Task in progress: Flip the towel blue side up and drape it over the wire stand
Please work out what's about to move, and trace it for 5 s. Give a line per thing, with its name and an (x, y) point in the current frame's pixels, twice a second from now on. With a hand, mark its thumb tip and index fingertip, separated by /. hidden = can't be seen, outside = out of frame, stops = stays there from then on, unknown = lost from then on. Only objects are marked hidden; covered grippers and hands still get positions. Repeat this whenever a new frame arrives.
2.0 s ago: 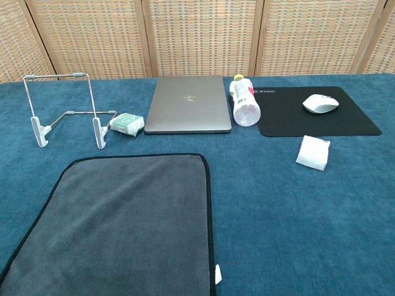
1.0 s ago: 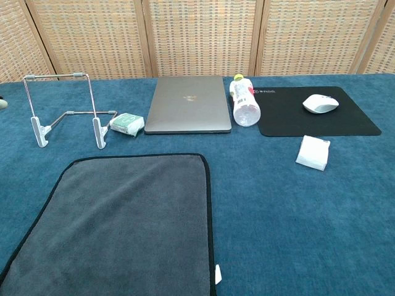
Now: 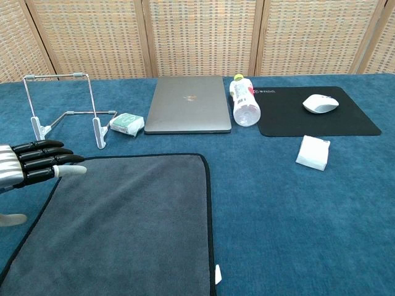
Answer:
blue and grey towel: (122, 227) (122, 227) (122, 227) (122, 227) (122, 227) (122, 226) (123, 226) (131, 225) (147, 225) (159, 225) (163, 225)
silver five-fingered robot hand: (26, 218)/(86, 170) (35, 220)/(94, 178) (41, 217)/(99, 181) (44, 214)/(94, 189) (47, 212)/(74, 204) (50, 210)/(63, 207) (54, 206)/(58, 207) (81, 198)/(86, 199) (129, 197)/(133, 197) (169, 202)/(172, 203) (189, 203)/(192, 204)

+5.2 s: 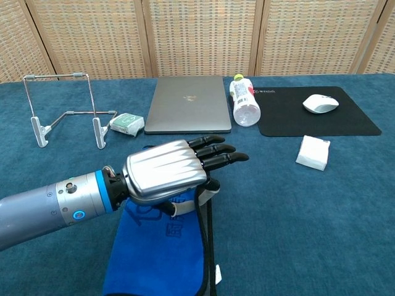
silver five-fingered robot hand: (197, 204)/(200, 204) (199, 204)/(236, 185) (182, 172)/(230, 125) (158, 148)/(188, 111) (151, 153)/(173, 124) (152, 159)/(171, 133) (151, 162)/(166, 143) (150, 162)/(161, 149) (149, 163)/(157, 151) (146, 164)/(153, 152) (145, 163)/(146, 152)

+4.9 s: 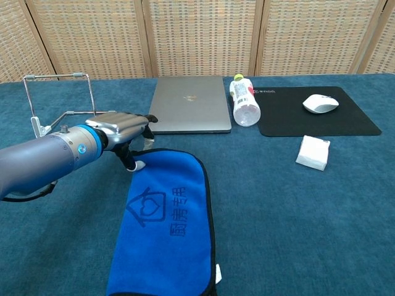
blue and grey towel: (165, 224) (165, 216) (162, 179) (157, 97) (126, 57) (95, 38) (62, 45) (46, 58) (46, 78) (53, 92) (56, 98)
silver five-fingered robot hand: (145, 163)/(146, 152) (146, 154)/(147, 143) (148, 108)/(150, 97) (134, 32)/(136, 21) outside outside outside outside outside (0, 83)/(1, 74) (0, 103)/(6, 90)

